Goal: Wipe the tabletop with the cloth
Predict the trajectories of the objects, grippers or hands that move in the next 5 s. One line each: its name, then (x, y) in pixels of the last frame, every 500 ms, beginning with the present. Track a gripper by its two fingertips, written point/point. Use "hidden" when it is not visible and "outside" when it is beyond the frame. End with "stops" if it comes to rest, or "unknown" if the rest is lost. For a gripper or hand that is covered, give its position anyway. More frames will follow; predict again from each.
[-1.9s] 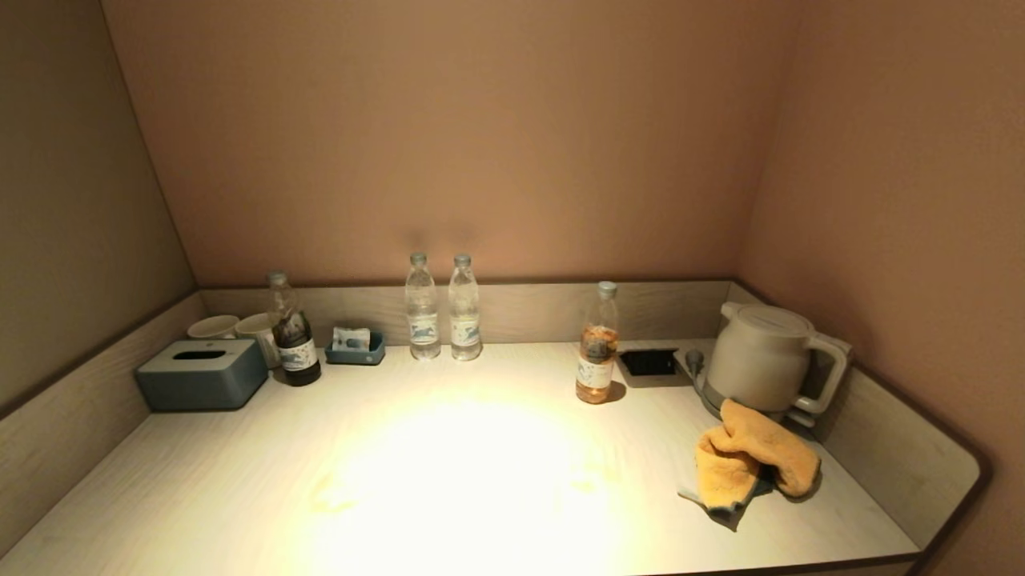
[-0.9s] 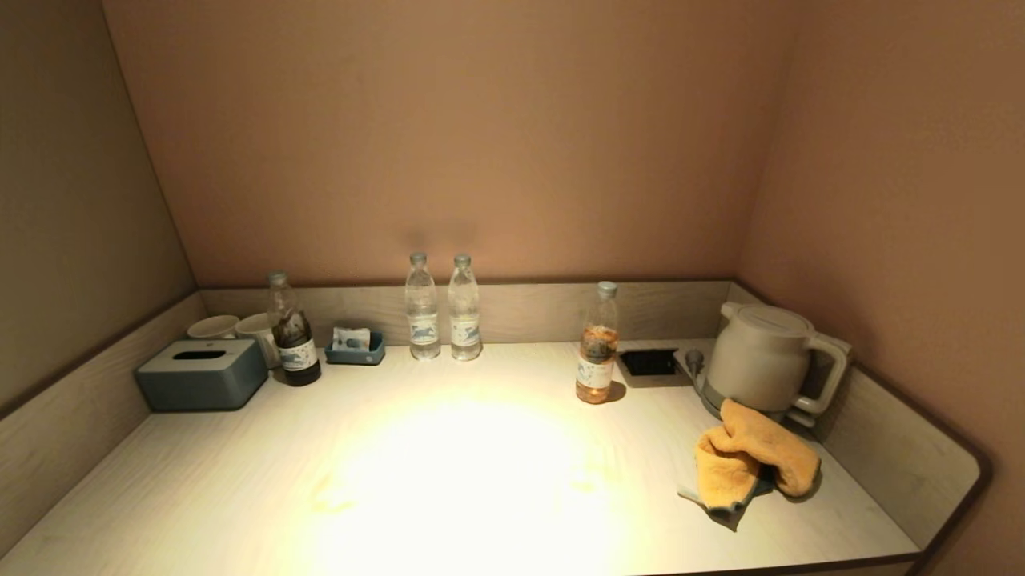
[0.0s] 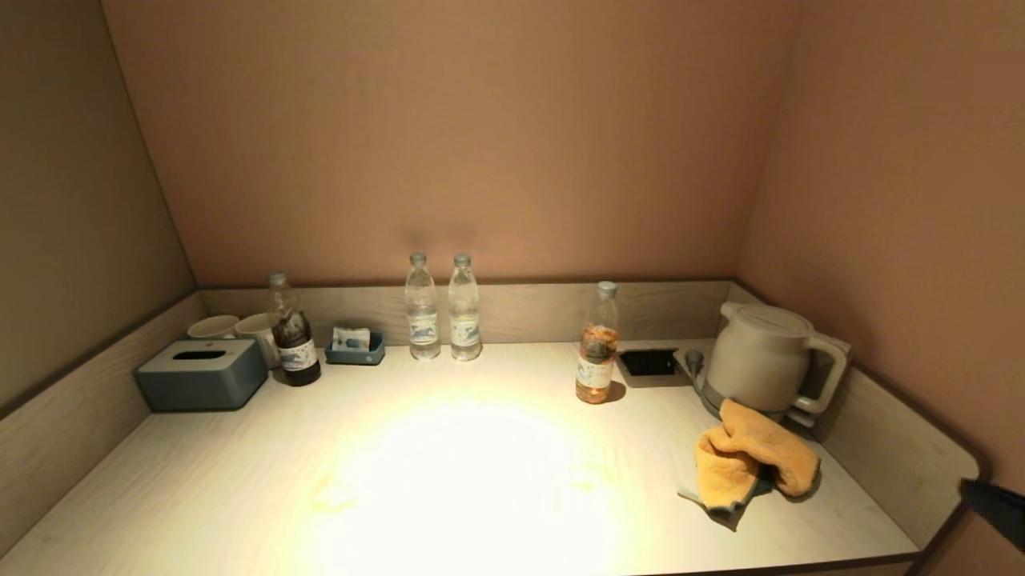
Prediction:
orange cloth: (754, 459) (754, 459) (754, 459) (754, 459) (754, 459) (754, 459) (749, 460) (725, 449) (682, 424) (641, 401) (634, 419)
robot's right gripper: (953, 474)/(954, 474) (745, 376)/(746, 376) (728, 401)/(728, 401) (723, 404)/(752, 408) (707, 421)/(761, 428) (710, 439)/(771, 450) (721, 445)/(758, 452) (727, 435)/(730, 435) (690, 394)/(693, 394) (638, 371)/(641, 371) (630, 389)/(633, 389)

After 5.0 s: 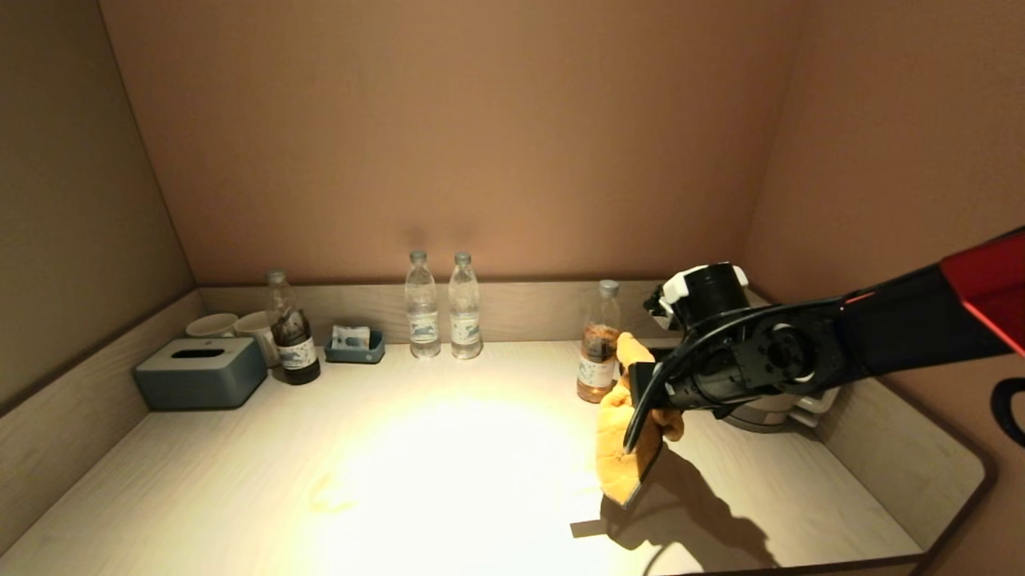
orange cloth: (634, 419) (630, 451) (621, 474) (618, 486) (578, 492) (540, 502) (550, 537) (600, 519) (586, 497) (543, 498) (495, 508)
robot's right gripper: (630, 389)/(633, 389) (623, 416)/(625, 416) (614, 444)/(617, 444) (609, 468)/(611, 467) (579, 467)/(582, 467) (525, 474)/(527, 474) (531, 524)/(534, 523) (592, 494)/(595, 494) (574, 456)/(576, 456) (509, 466)/(511, 466) (465, 478)/(467, 477)

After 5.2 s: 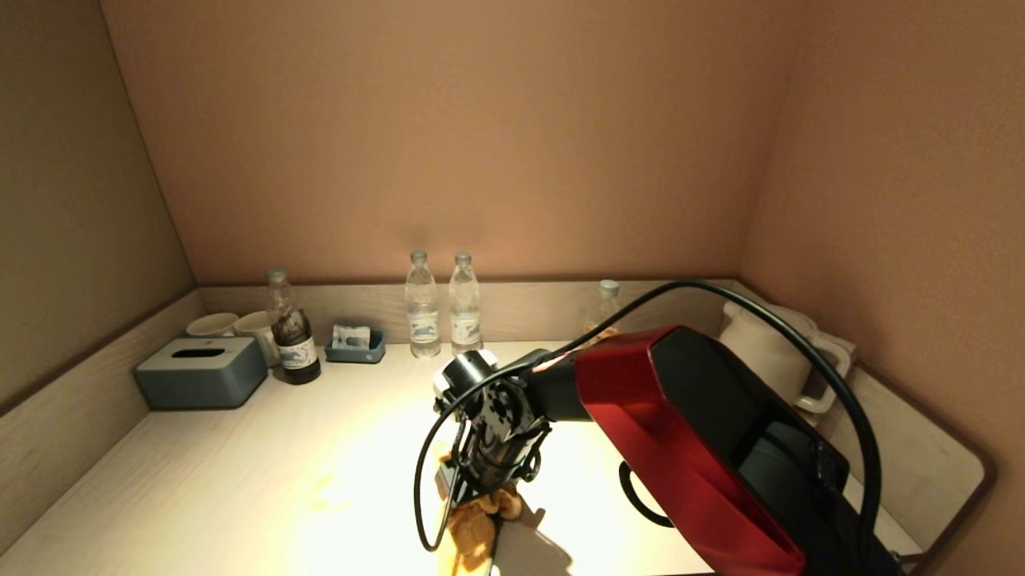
orange cloth: (476, 512) (452, 527) (434, 525) (422, 501) (460, 456) (446, 482) (432, 508) (414, 516) (393, 513) (373, 509) (357, 509)
robot's right gripper: (459, 493)/(461, 492) (433, 515)/(436, 514) (423, 508)/(425, 506) (407, 475)/(410, 473) (449, 433)/(451, 431) (482, 437)/(484, 436) (443, 494)/(445, 492) (399, 494)/(401, 492) (380, 505)/(382, 502) (360, 486)/(362, 484) (331, 487)/(333, 484)

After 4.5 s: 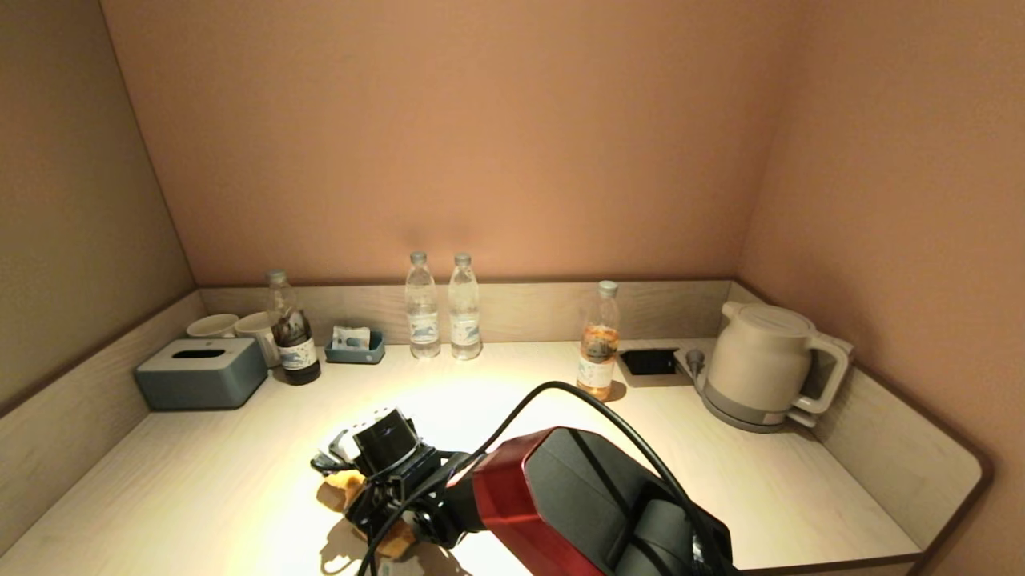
orange cloth: (372, 509) (356, 509) (340, 510) (327, 509) (360, 486) (341, 492) (285, 519) (384, 466) (375, 452) (356, 429) (340, 416)
robot's right gripper: (358, 486)/(360, 483) (328, 486)/(330, 483) (313, 481)/(315, 478) (328, 483)/(330, 480) (378, 447)/(380, 445) (330, 480)/(332, 477) (291, 505)/(294, 502) (366, 446)/(369, 444) (355, 424)/(357, 422) (348, 393)/(350, 391) (334, 375)/(336, 373)

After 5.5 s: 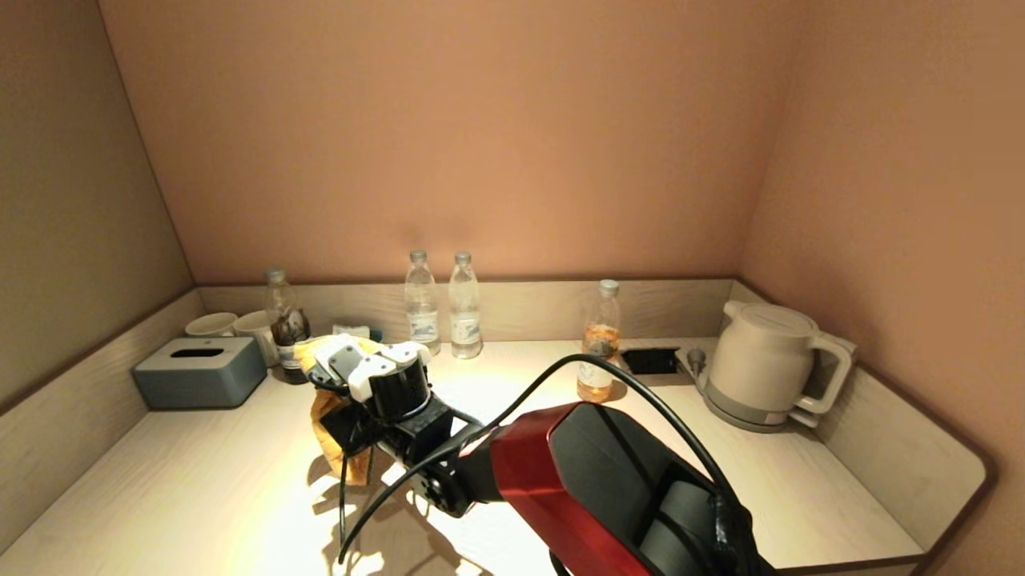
orange cloth: (344, 414) (342, 414) (339, 418) (332, 444) (325, 470) (332, 481) (367, 462) (408, 440) (456, 413) (490, 414) (523, 451)
robot's right gripper: (330, 380)/(333, 378) (329, 378)/(332, 376) (327, 385)/(329, 383) (313, 415)/(316, 413) (302, 456)/(304, 453) (324, 470)/(326, 468) (338, 471)/(340, 468) (416, 407)/(418, 405) (462, 380)/(464, 379) (478, 375)/(481, 374) (507, 452)/(510, 451)

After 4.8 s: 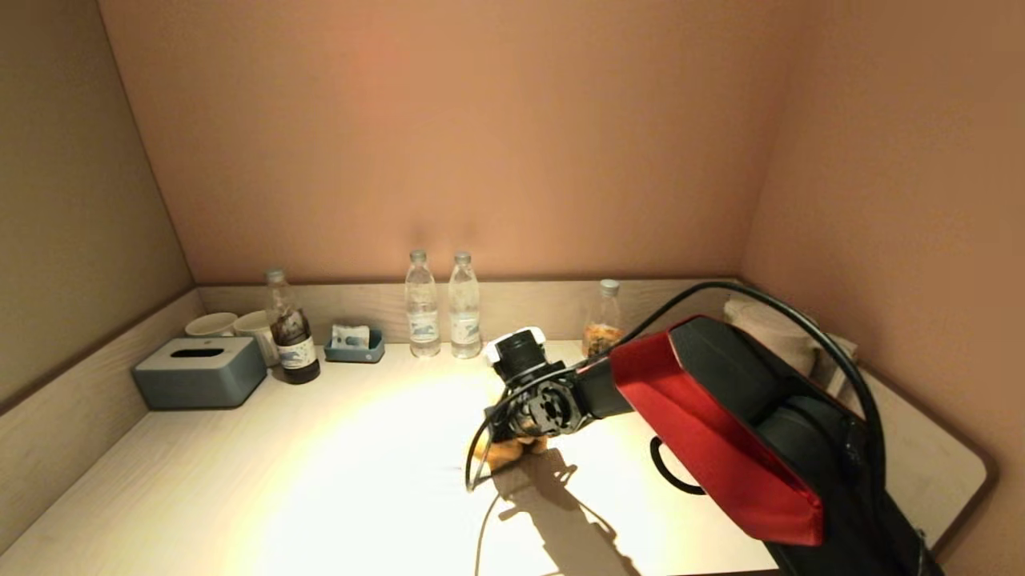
orange cloth: (512, 434) (540, 477) (594, 472) (629, 461) (585, 464) (522, 470) (466, 476) (452, 483) (441, 490) stops
robot's right gripper: (498, 417)/(500, 416) (530, 480)/(533, 479) (588, 458)/(591, 457) (631, 443)/(633, 442) (583, 455)/(586, 454) (489, 448)/(492, 447) (446, 443)/(448, 441) (431, 457)/(434, 456) (424, 469)/(444, 457) (401, 454)/(448, 429) (384, 377)/(452, 351)

